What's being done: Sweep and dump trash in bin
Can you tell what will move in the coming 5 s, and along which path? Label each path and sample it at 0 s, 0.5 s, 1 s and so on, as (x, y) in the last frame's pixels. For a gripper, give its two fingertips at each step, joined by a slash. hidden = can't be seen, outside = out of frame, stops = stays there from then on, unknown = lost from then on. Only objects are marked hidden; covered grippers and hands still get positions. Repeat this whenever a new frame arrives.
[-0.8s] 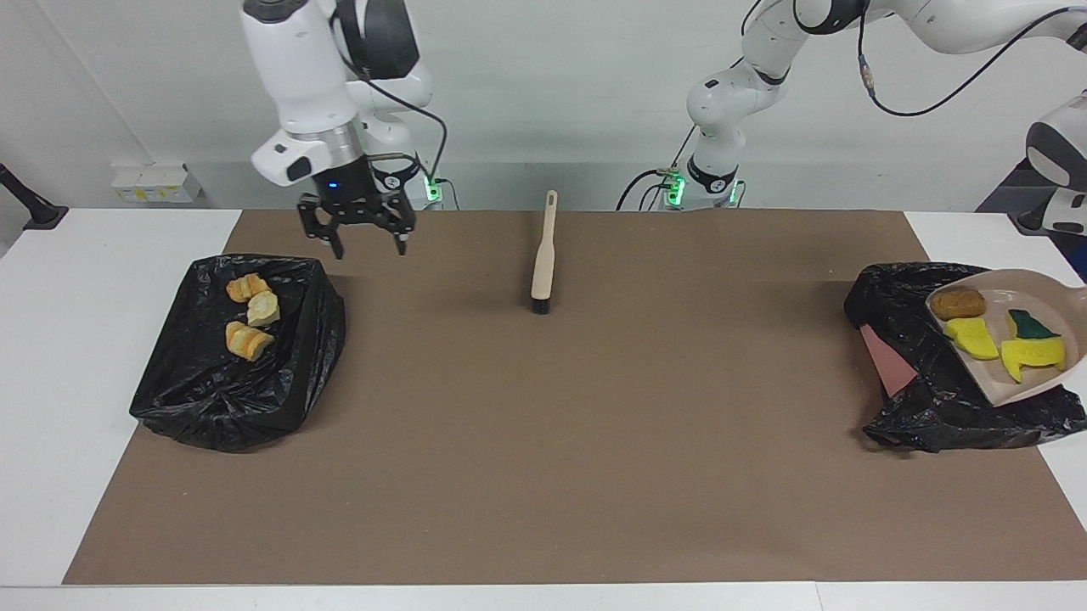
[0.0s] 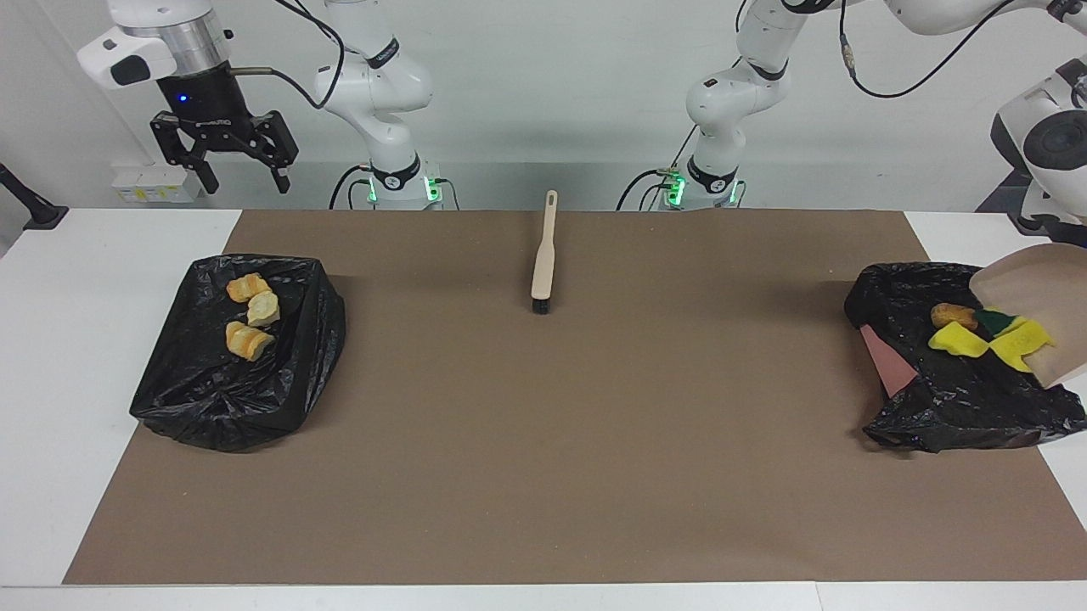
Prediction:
beige dustpan: (1043, 307) (1024, 301) (953, 312) (859, 333) (773, 347) (677, 357) (608, 386) (575, 410) (555, 415) stops
yellow and green sponge piece: (1000, 324) (970, 331) hidden (972, 329) stops
yellow and green sponge piece: (1019, 345) (981, 368) hidden (953, 370) stops
robot's left gripper: outside outside (1027, 235)/(1044, 247) (910, 253)/(929, 262) (797, 269)/(815, 274) (695, 274)/(712, 279) (612, 316)/(629, 319) (576, 337)/(592, 339) (545, 342)/(572, 343) (582, 348)/(631, 345) (685, 347)/(736, 343)

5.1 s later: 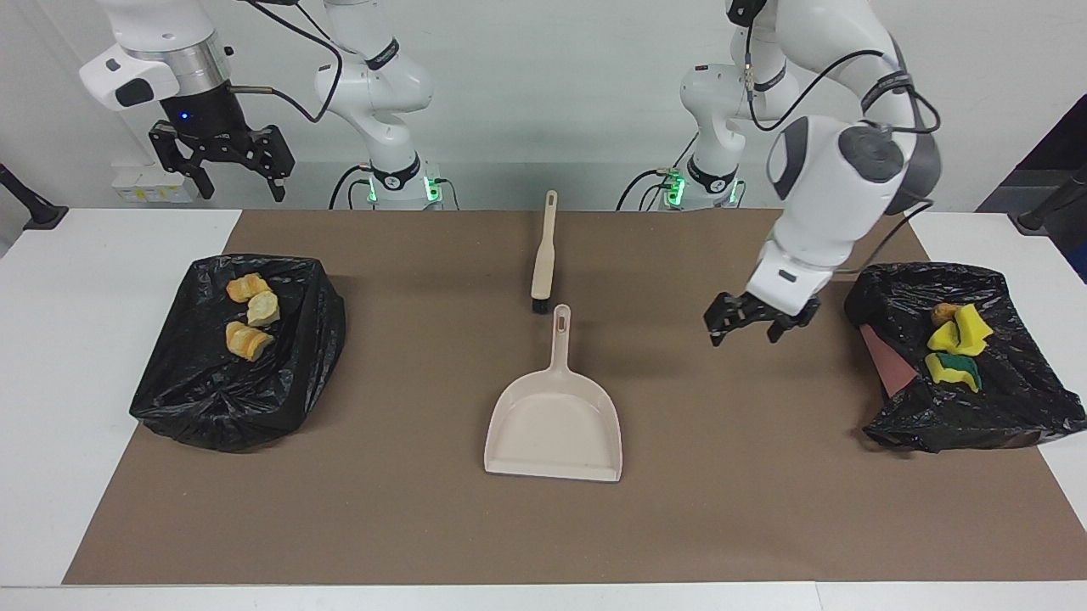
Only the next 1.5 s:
robot's left gripper: (715, 342)/(767, 338) (792, 306)/(848, 308) (804, 265)/(861, 268) (810, 243)/(869, 245)

